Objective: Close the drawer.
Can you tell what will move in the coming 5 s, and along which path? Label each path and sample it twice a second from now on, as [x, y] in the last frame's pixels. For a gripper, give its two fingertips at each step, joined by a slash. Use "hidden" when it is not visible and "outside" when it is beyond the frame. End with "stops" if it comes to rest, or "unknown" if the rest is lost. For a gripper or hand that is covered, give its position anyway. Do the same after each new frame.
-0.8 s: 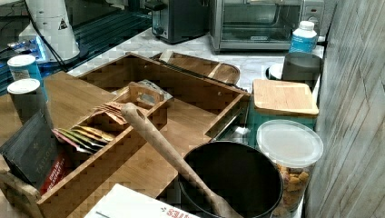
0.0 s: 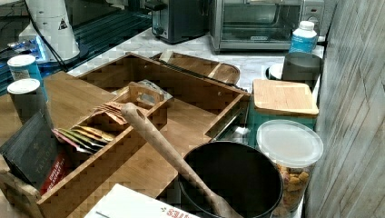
wooden drawer with black handle: [163, 97] [163, 97] [163, 97] [163, 97] [163, 97] [162, 97] [159, 99] [143, 110] [118, 128] [105, 136] [104, 137]
robot gripper: outside outside [212, 40]/[215, 40] [209, 53]/[212, 54] [205, 66]/[209, 67] [201, 77]/[206, 78] [198, 78]/[202, 79] [185, 87]/[189, 88] [166, 102]/[170, 103] [149, 107]/[154, 108] [148, 107]/[152, 108]

